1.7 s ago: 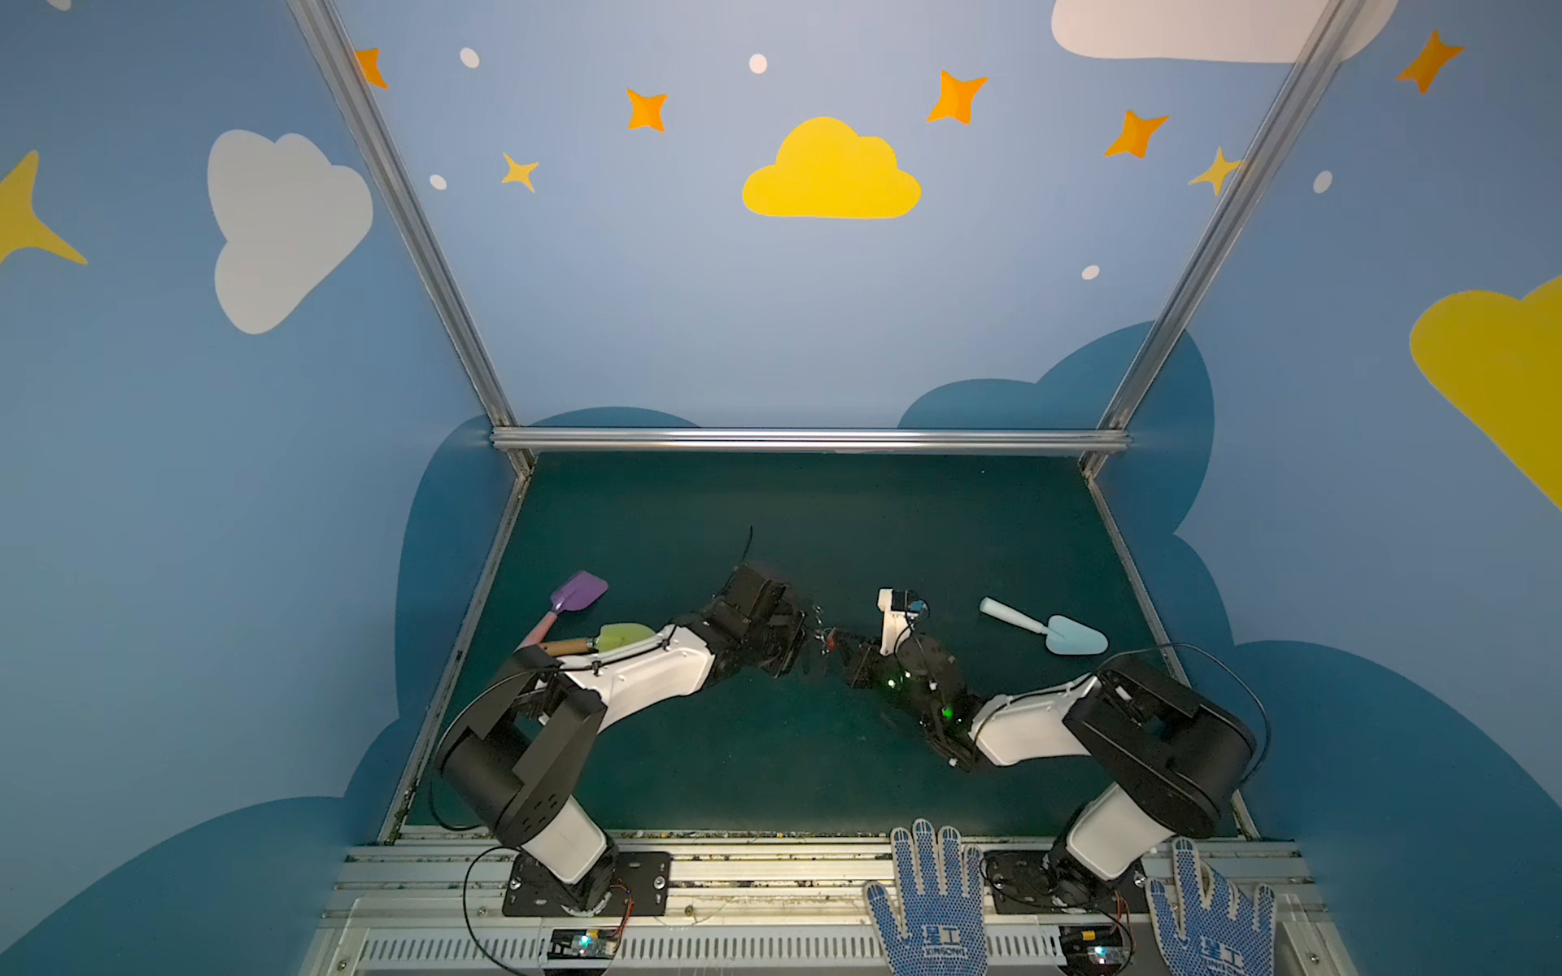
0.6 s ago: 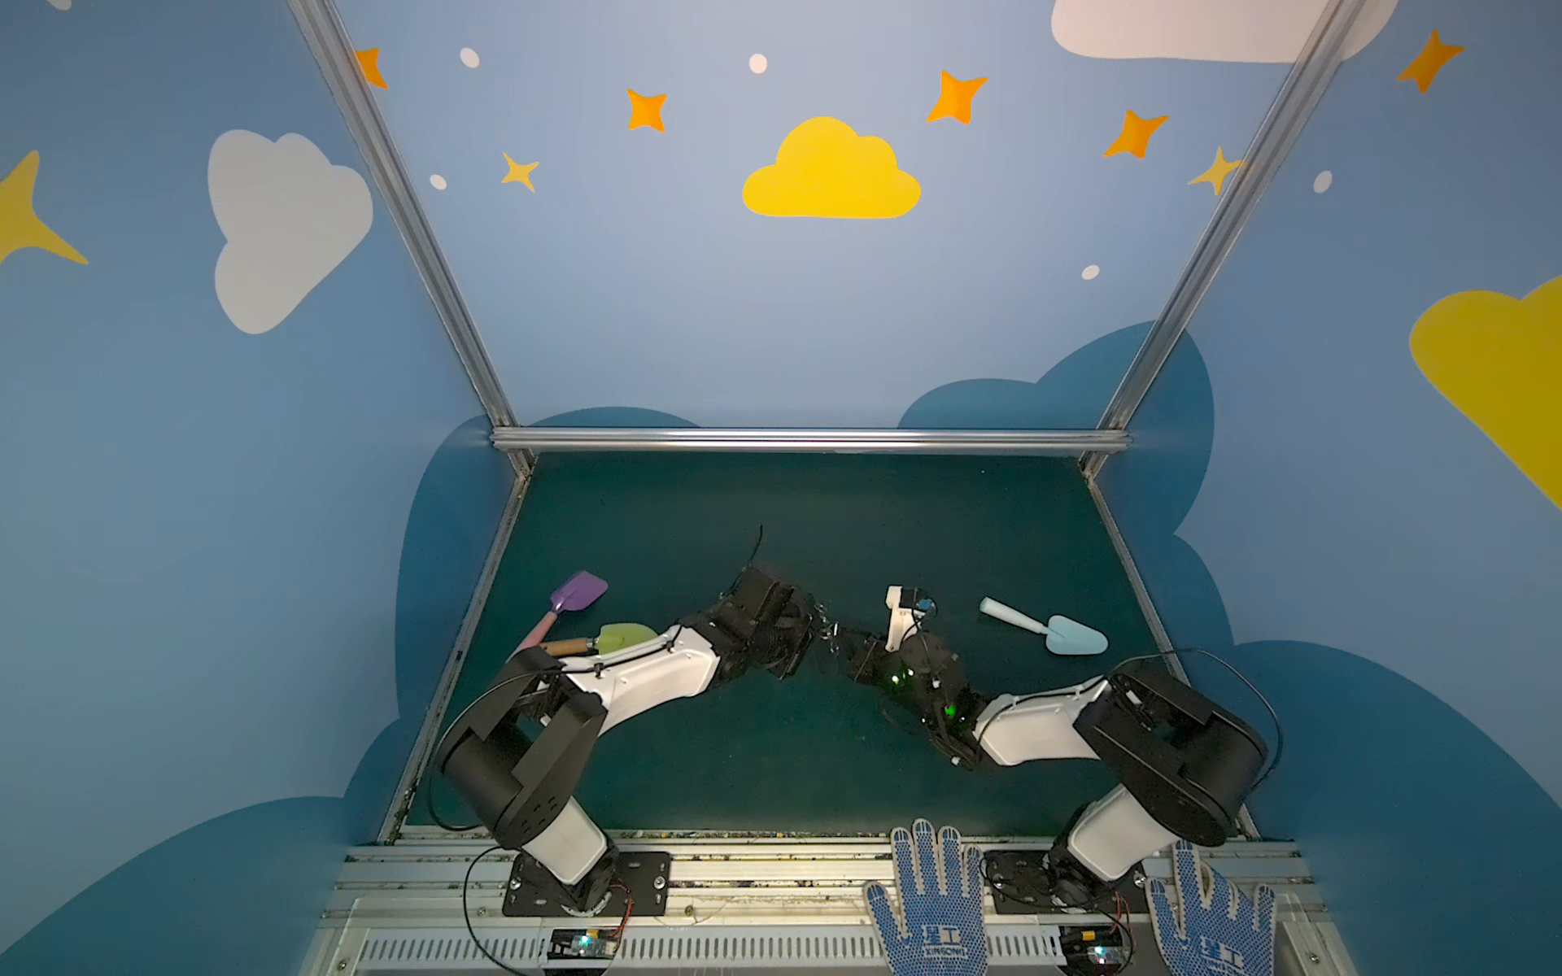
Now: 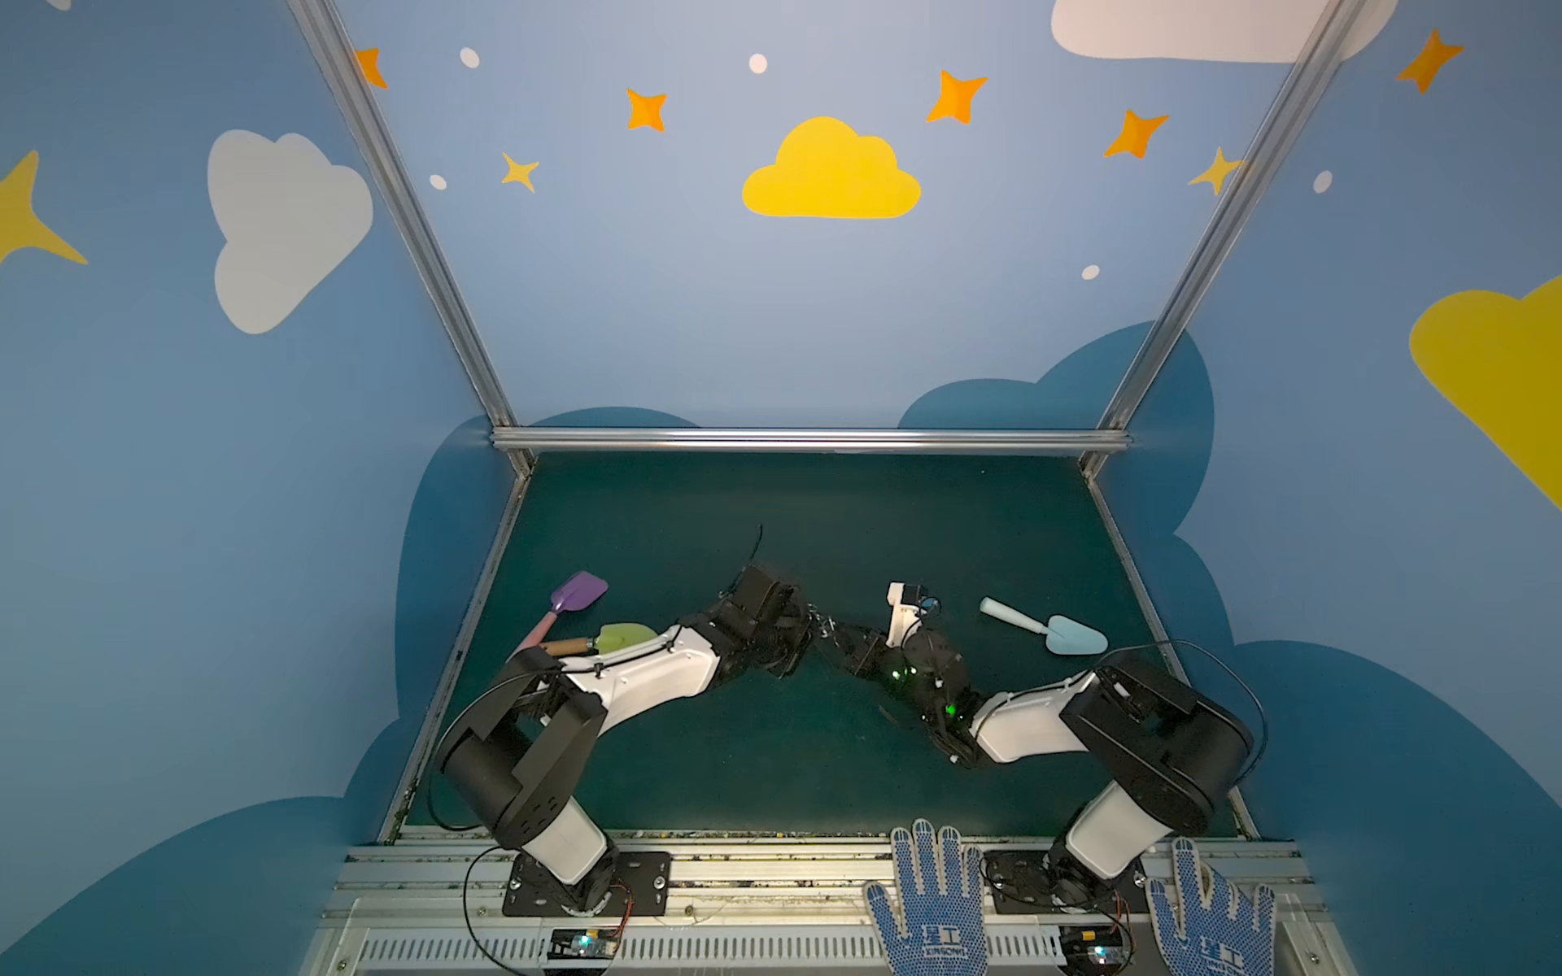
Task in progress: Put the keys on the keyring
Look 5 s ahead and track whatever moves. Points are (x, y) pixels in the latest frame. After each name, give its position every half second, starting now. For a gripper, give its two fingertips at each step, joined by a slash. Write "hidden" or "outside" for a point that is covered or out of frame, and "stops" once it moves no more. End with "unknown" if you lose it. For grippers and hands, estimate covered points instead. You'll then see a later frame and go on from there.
grey metal keyring holder: (818, 630) (816, 632) (821, 628) (826, 621) (830, 619) (831, 618) (831, 616) (834, 613) (837, 609) (840, 603) (843, 598)
left gripper: (815, 620)/(813, 634) (813, 622)/(811, 636) (815, 622)/(812, 635) (820, 616)/(818, 628) (824, 608)/(822, 620) (826, 602)/(824, 614) (828, 599)/(826, 611) stops
right gripper: (835, 627)/(830, 639) (835, 627)/(830, 639) (848, 631)/(843, 641) (870, 619)/(866, 632) (863, 612)/(862, 626) (850, 611)/(850, 622) stops

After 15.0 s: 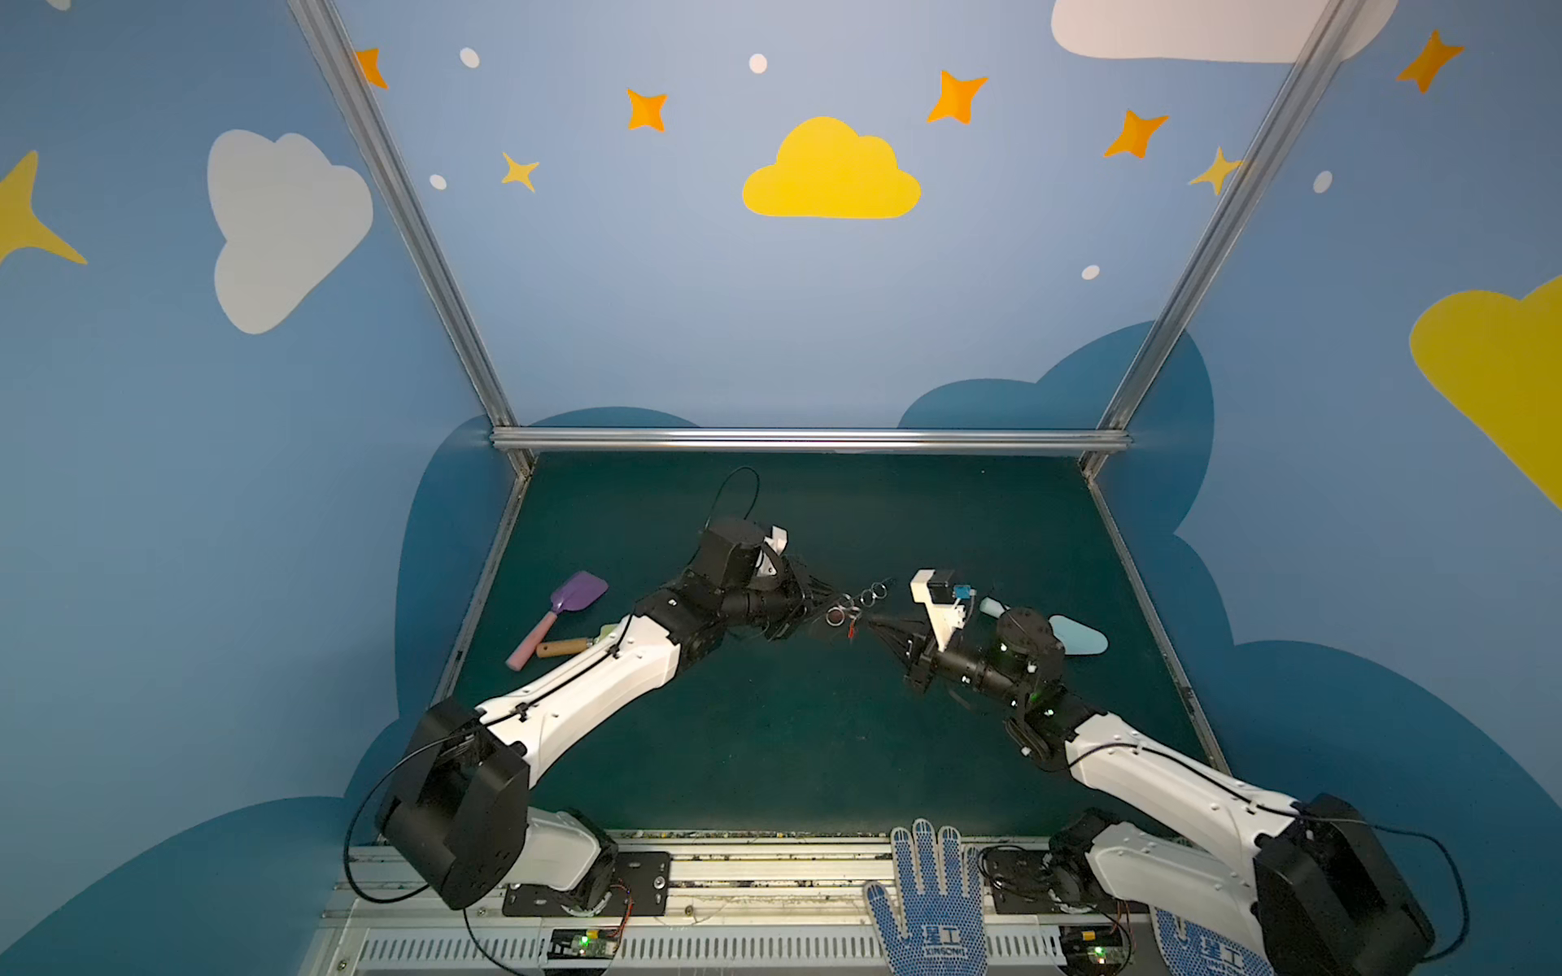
left gripper: (835, 586)/(832, 598) (830, 589)/(828, 601) (826, 588)/(823, 600) (827, 582)/(822, 594) (833, 579)/(828, 591) (832, 571)/(826, 585) (812, 564)/(803, 582) (811, 573)/(805, 599) stops
right gripper: (866, 617)/(864, 627) (885, 617)/(876, 632) (900, 622)/(889, 637) (907, 622)/(896, 637) (902, 603)/(888, 623) (885, 601)/(880, 617) (881, 614)/(879, 626) (877, 623)/(873, 635) (876, 632)/(871, 645) (880, 627)/(875, 640) (884, 617)/(881, 631)

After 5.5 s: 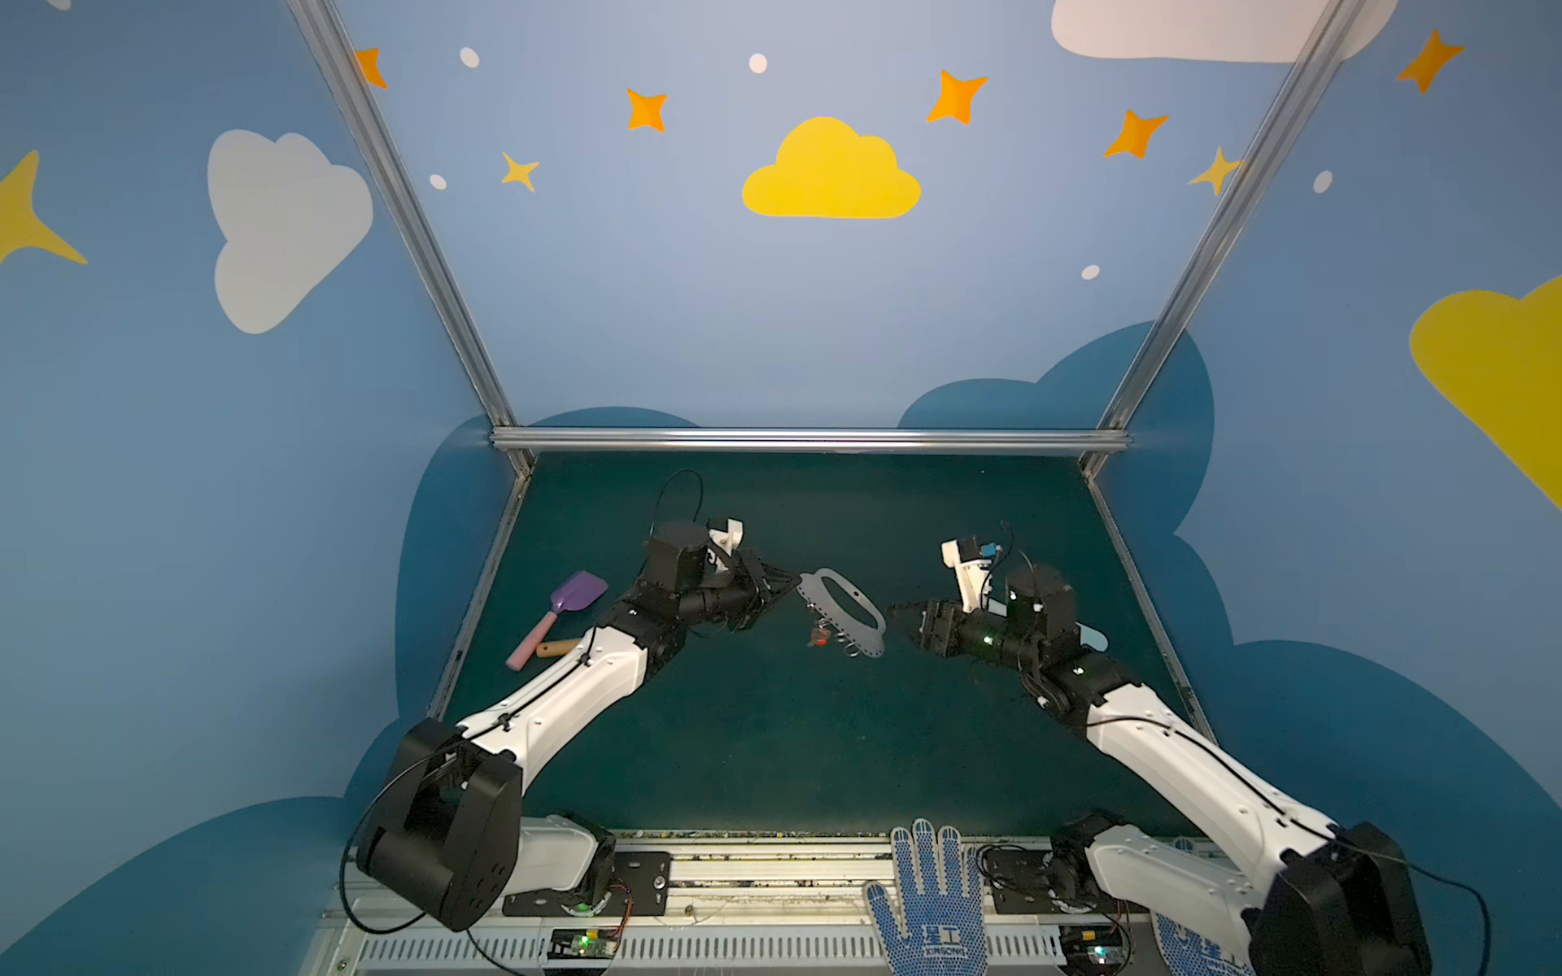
grey metal keyring holder: (842, 612) (842, 607) (845, 604) (847, 604) (846, 600) (850, 585) (848, 578) (814, 596) (787, 601) (842, 594) (866, 594)
red-headed key: (820, 637) (822, 635) (824, 631) (822, 631) (825, 623) (828, 597) (816, 581) (783, 612) (752, 640) (804, 610) (827, 598)
left gripper: (801, 576)/(796, 586) (801, 572)/(796, 582) (802, 569)/(797, 579) (800, 569)/(795, 578) (774, 578)/(766, 593) (740, 595)/(730, 613) (718, 604)/(706, 621) (700, 603)/(691, 621) (696, 605)/(686, 622) (697, 601)/(688, 619) (684, 594)/(673, 606)
right gripper: (888, 608)/(886, 622) (874, 594)/(874, 608) (876, 582)/(876, 595) (883, 583)/(884, 601) (877, 579)/(879, 597) (873, 565)/(872, 577) (863, 563)/(860, 574) (827, 582)/(825, 593) (807, 584)/(807, 597) (863, 576)/(865, 592) (911, 581)/(916, 594)

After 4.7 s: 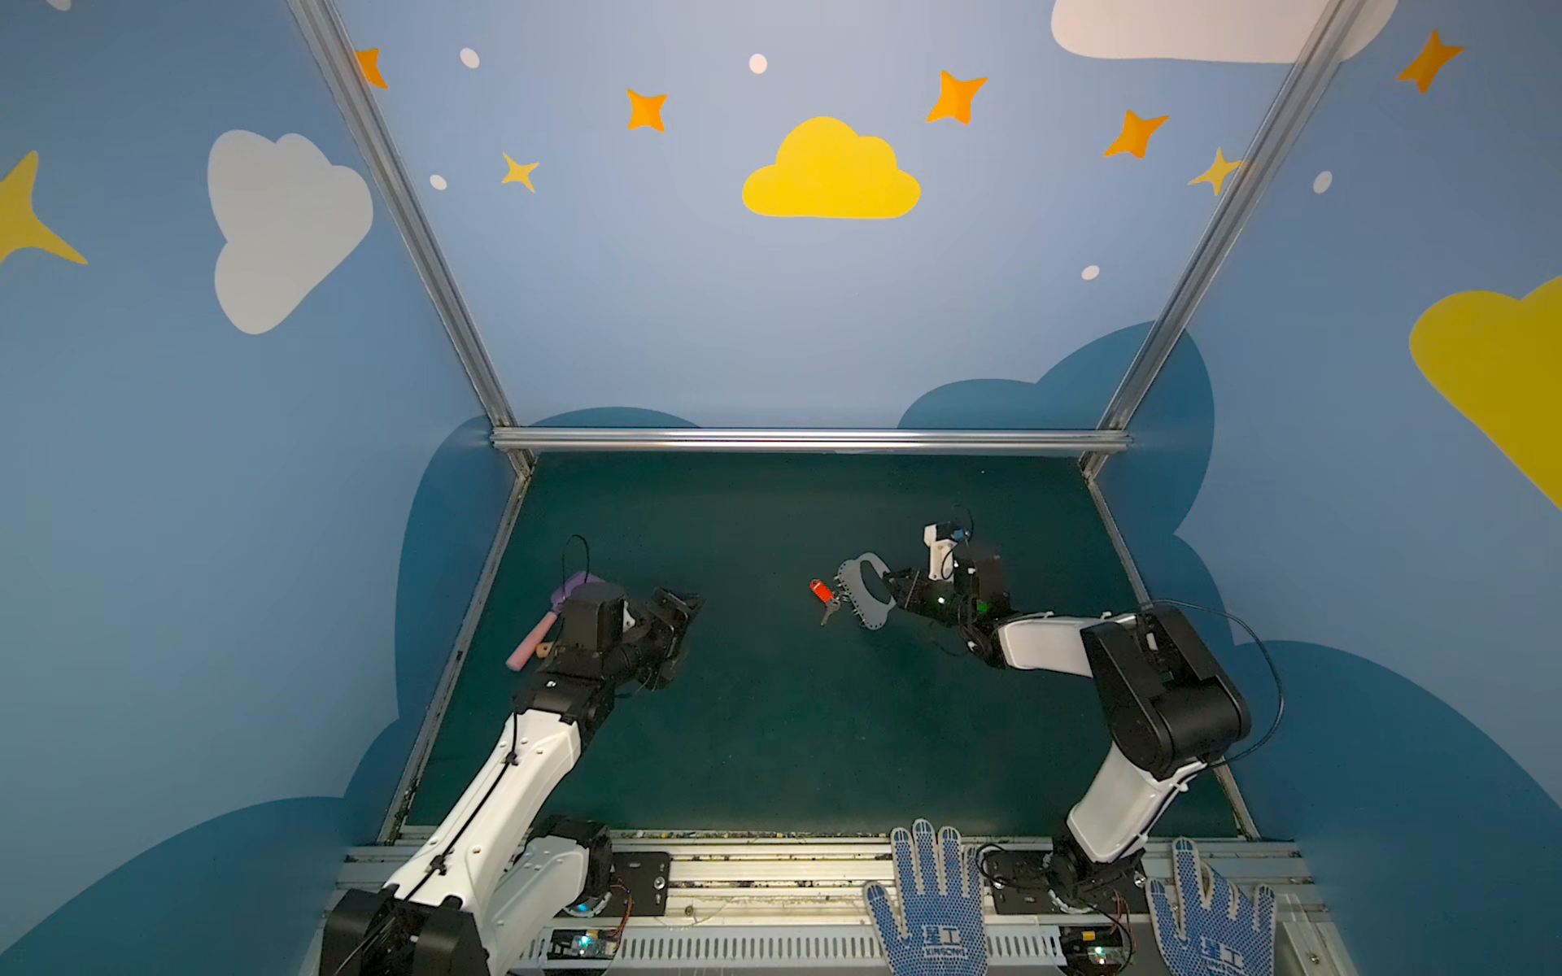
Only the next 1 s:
left gripper: (698, 600)/(688, 617) (675, 589)/(663, 599) (651, 578)/(637, 581)
right gripper: (886, 573)/(888, 590) (928, 586)/(935, 596) (969, 598)/(982, 601)

